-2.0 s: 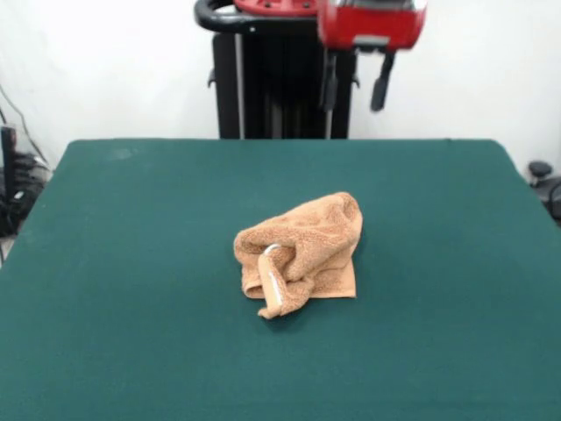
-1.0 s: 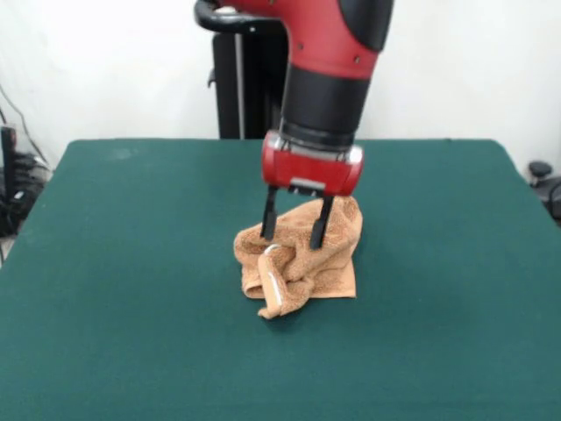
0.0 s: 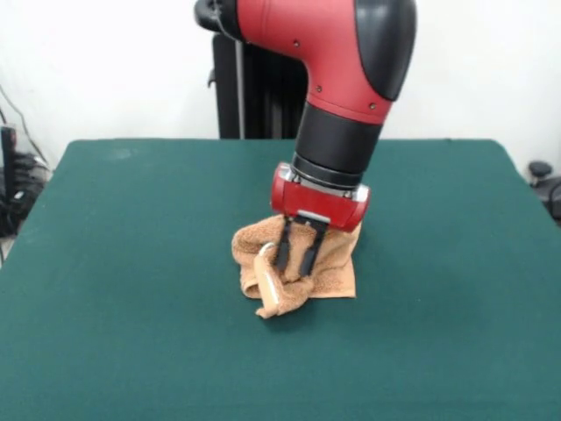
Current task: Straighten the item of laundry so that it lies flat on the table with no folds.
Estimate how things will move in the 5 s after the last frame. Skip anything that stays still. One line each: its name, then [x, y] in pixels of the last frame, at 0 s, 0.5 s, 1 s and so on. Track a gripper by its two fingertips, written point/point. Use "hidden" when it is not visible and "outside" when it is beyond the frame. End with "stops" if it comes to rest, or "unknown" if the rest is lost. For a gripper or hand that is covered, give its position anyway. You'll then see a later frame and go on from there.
gripper: [302, 272]/[288, 268] [296, 260]/[296, 260] [320, 190]/[320, 190] [361, 94]/[361, 94] [354, 114]/[313, 102] [276, 159]/[237, 144] [263, 193]/[227, 179] [303, 199]/[269, 188] [323, 222]/[289, 212] [325, 244]/[292, 231] [332, 247]/[300, 232]

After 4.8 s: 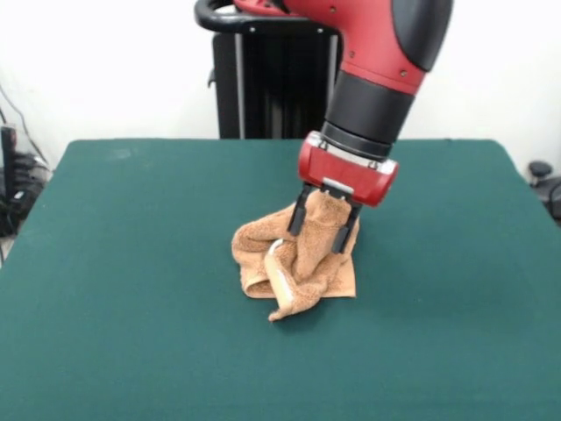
gripper: [333, 249]/[301, 235] [317, 247]/[286, 230] [280, 235]/[280, 235] [280, 237]/[271, 231] [273, 244]/[244, 225] [277, 257]/[249, 239] [295, 283]/[266, 267] [313, 283]/[282, 267] [327, 277]/[296, 261] [312, 278]/[284, 262] [276, 284]/[275, 284]

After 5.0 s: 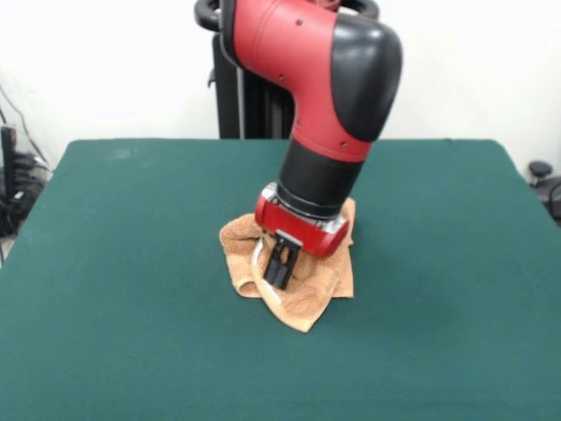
gripper: [276, 284]/[275, 284] [272, 289]/[272, 289] [301, 297]/[274, 282] [298, 307]/[271, 291] [288, 305]/[277, 298] [288, 303]/[288, 303] [294, 305]/[294, 305] [294, 313]/[291, 311] [295, 315]/[289, 312] [292, 316]/[290, 315] [291, 317]/[291, 317]

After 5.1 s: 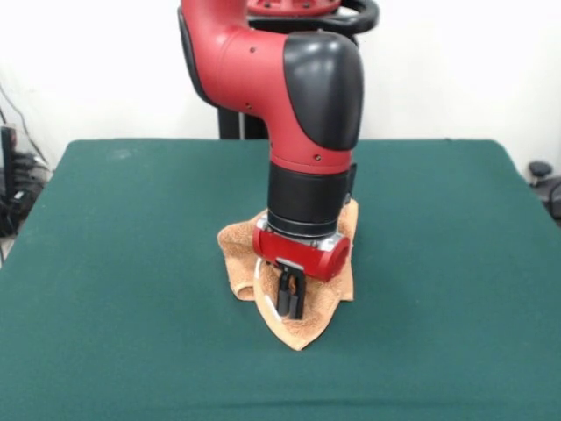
gripper: [291, 317]/[291, 317] [301, 307]/[301, 307] [320, 290]/[320, 290] [305, 301]/[292, 296] [315, 312]/[285, 299] [309, 322]/[280, 309] [308, 325]/[280, 312] [309, 326]/[280, 313] [298, 327]/[282, 320] [287, 336]/[287, 336] [287, 337]/[287, 337]

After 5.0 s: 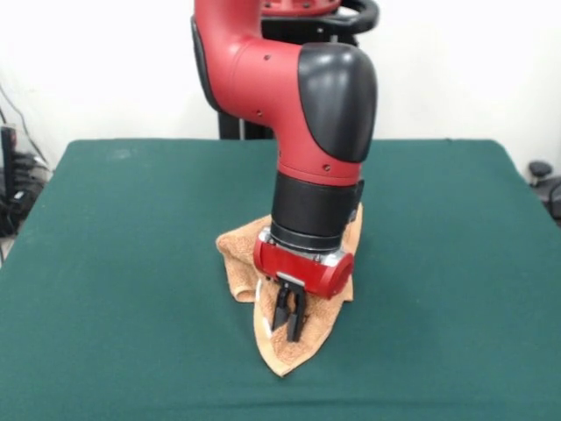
orange towel: [294, 272] [299, 257] [310, 237] [346, 210] [407, 173] [480, 99] [496, 98] [537, 95] [520, 98] [472, 79] [479, 48]
gripper: [287, 337]/[287, 337] [304, 312]/[304, 312] [344, 249]/[344, 249] [406, 159]/[405, 159] [472, 65]/[472, 65] outside outside outside outside outside outside

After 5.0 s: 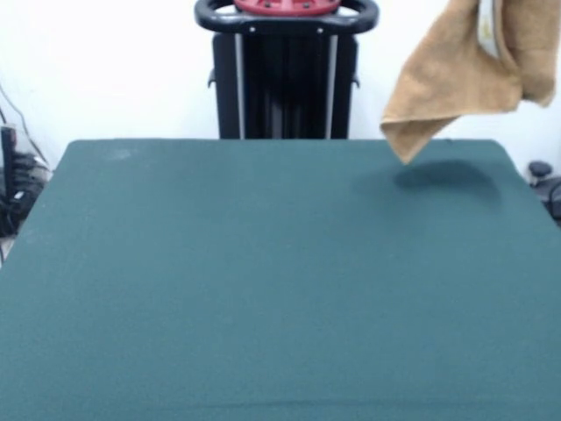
orange towel: [479, 48] [501, 37] [490, 51] [491, 61] [504, 71] [513, 85] [505, 117] [463, 178] [429, 216] [403, 232] [362, 237]
gripper: outside outside outside outside outside outside [535, 51]/[534, 51] [407, 143]/[407, 143] [340, 187]/[340, 187] [329, 199]/[329, 199] [241, 160]/[241, 160]

